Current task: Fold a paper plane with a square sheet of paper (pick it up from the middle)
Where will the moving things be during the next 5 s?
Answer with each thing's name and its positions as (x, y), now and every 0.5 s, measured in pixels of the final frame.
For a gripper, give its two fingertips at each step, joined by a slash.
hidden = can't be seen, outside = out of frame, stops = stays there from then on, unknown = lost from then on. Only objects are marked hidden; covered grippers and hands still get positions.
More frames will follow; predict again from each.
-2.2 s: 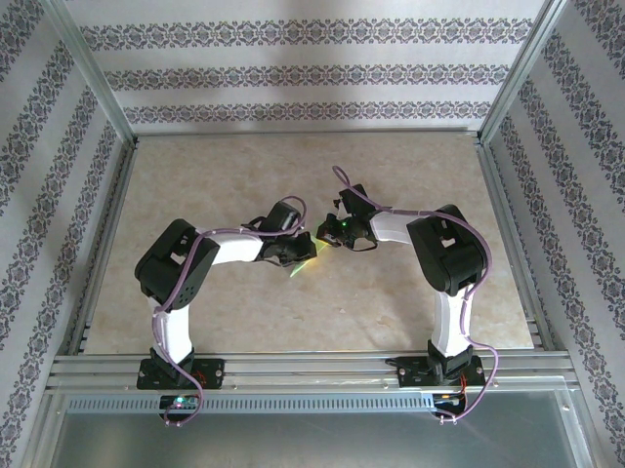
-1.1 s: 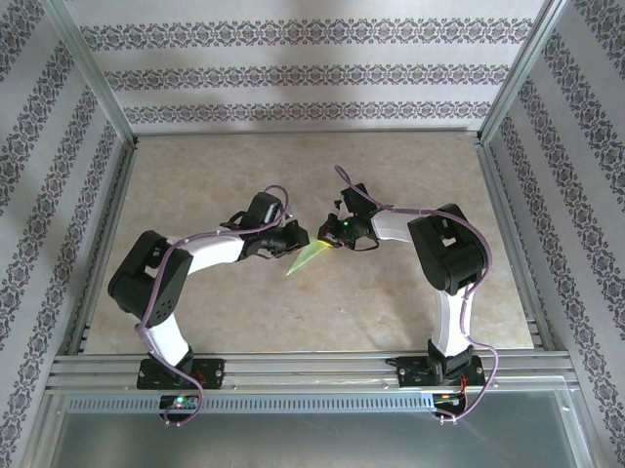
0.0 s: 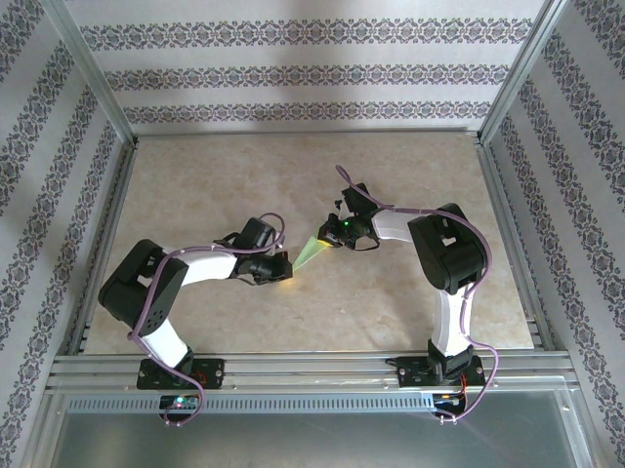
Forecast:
green paper plane: (311, 249) (316, 248) (317, 248) (317, 248) (318, 250) (318, 251) (318, 252) (319, 253) (320, 254) (320, 254) (290, 228)
robot's left gripper: (291, 276)/(292, 276) (275, 243)/(284, 241) (282, 246)/(293, 242) (303, 254)/(308, 252) (313, 256)/(316, 255) (313, 256)/(315, 255) (313, 256)/(315, 255) (311, 257)/(314, 256) (310, 258)/(313, 256) (302, 250)/(309, 248) (249, 238)/(266, 229)
robot's right gripper: (321, 240)/(321, 240) (321, 230)/(327, 233) (323, 229)/(340, 234) (315, 232)/(333, 237) (317, 236)/(334, 242) (319, 236)/(336, 242) (321, 240)/(335, 245) (325, 243)/(333, 246) (325, 243)/(336, 248) (332, 248)/(333, 249) (306, 226)/(307, 226)

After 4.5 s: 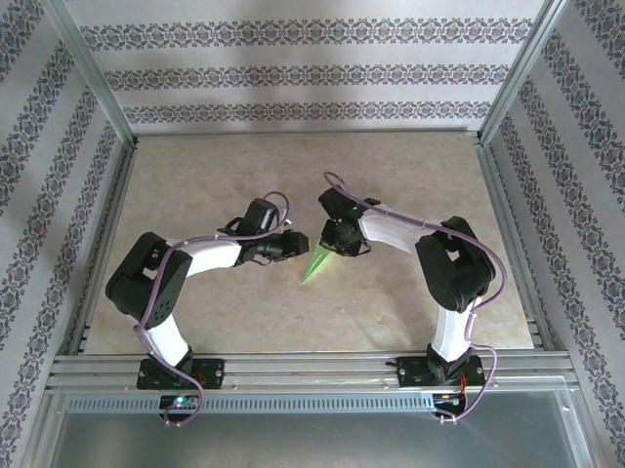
green paper plane: (320, 254) (290, 228) (281, 241) (285, 246) (289, 247) stops
robot's left gripper: (303, 250)/(309, 248) (250, 238)/(267, 229) (240, 240)/(259, 229) (260, 253)/(269, 245) (274, 247)/(280, 242) (281, 242)/(282, 241) (273, 241)/(273, 241) (271, 246)/(271, 246) (269, 247)/(272, 245) (279, 250)/(285, 246) (285, 249)/(292, 246)
robot's right gripper: (331, 248)/(333, 249) (307, 227)/(307, 227) (287, 237)/(287, 237) (298, 242)/(298, 242) (300, 244)/(300, 244) (301, 245)/(302, 246) stops

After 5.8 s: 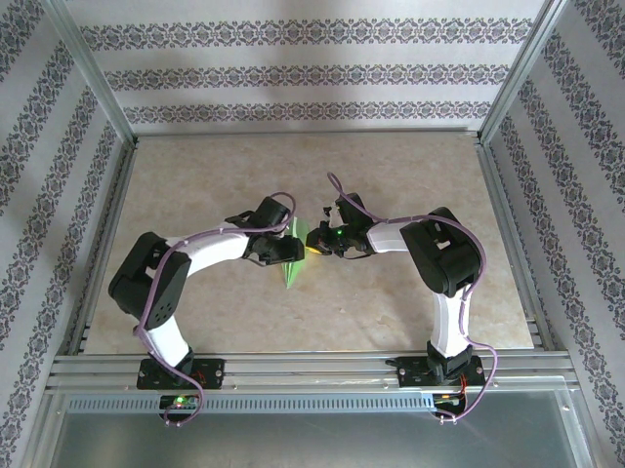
green paper plane: (294, 248) (294, 248) (294, 248) (294, 248) (293, 241) (293, 213) (295, 199) stops
robot's left gripper: (287, 259)/(300, 257) (287, 263)/(298, 263) (288, 259)/(294, 259) (290, 257)/(294, 257) (291, 258)/(291, 258) (291, 221)/(291, 221) (293, 209)/(293, 209) (291, 213)/(295, 213) (290, 212)/(297, 212) stops
robot's right gripper: (305, 245)/(306, 246) (305, 245)/(305, 245) (305, 245)/(305, 245) (305, 245)/(305, 245) (305, 243)/(308, 246) (336, 207)/(359, 214) (352, 217)/(381, 222) (349, 222)/(377, 226) stops

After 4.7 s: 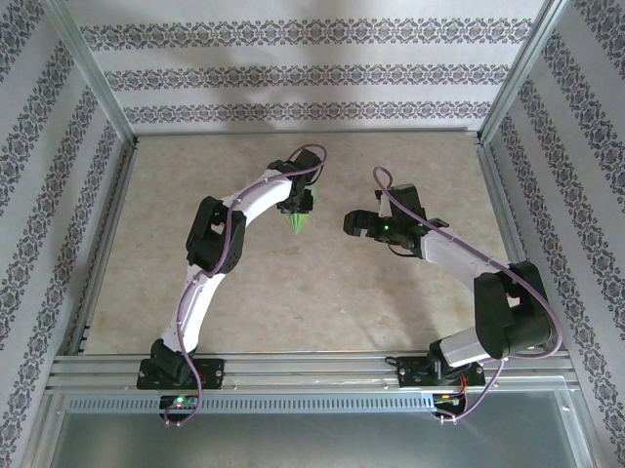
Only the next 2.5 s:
robot's left gripper: (290, 210)/(299, 210) (291, 208)/(300, 208) (288, 187)/(300, 186) (213, 183)/(244, 176) (145, 237)/(180, 223) (170, 232)/(204, 227)
robot's right gripper: (347, 224)/(375, 230) (347, 224)/(375, 230) (348, 223)/(375, 229) (380, 192)/(414, 196) (416, 212)/(451, 219) (405, 214)/(440, 215)

